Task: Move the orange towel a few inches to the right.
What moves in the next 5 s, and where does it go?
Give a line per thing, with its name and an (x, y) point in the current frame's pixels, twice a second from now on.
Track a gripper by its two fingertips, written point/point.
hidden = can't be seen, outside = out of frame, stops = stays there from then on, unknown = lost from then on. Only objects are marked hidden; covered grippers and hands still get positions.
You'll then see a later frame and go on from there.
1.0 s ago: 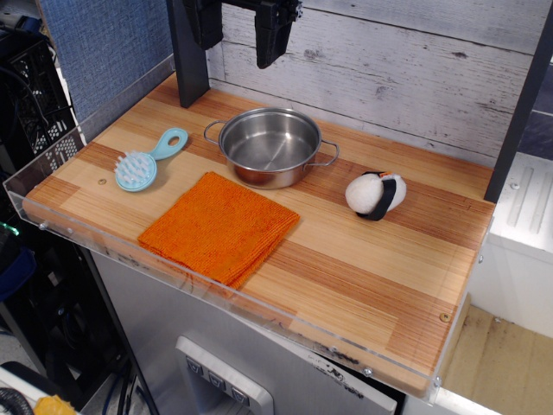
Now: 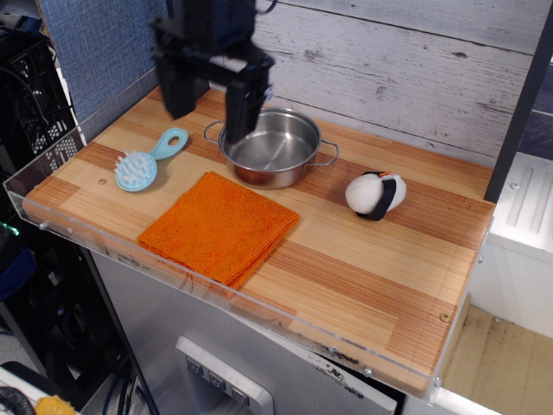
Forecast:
orange towel: (219, 229) (219, 229) (219, 229) (219, 229) (219, 229) (225, 231) (242, 245) (271, 257) (276, 259) stops
black robot gripper: (181, 115)/(237, 139) (152, 183)/(207, 213) (172, 213)/(224, 239) (170, 225)/(217, 252) (166, 237)/(212, 265) (172, 239)/(218, 266) (185, 252)/(234, 281) (239, 287)/(299, 328) (290, 310)/(349, 359) (255, 187)/(327, 229) (206, 156)/(276, 191)

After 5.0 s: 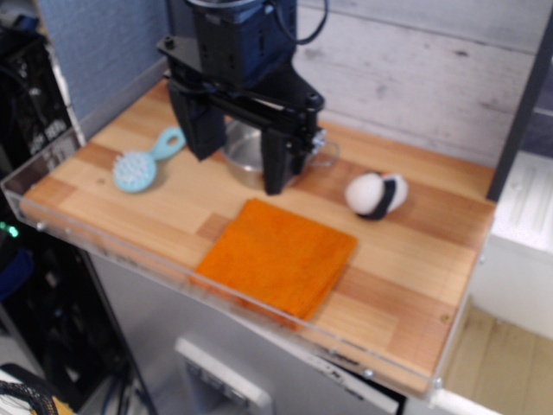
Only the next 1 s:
black robot gripper: (206, 156)/(276, 191) (198, 135)/(264, 168) (189, 115)/(251, 150)

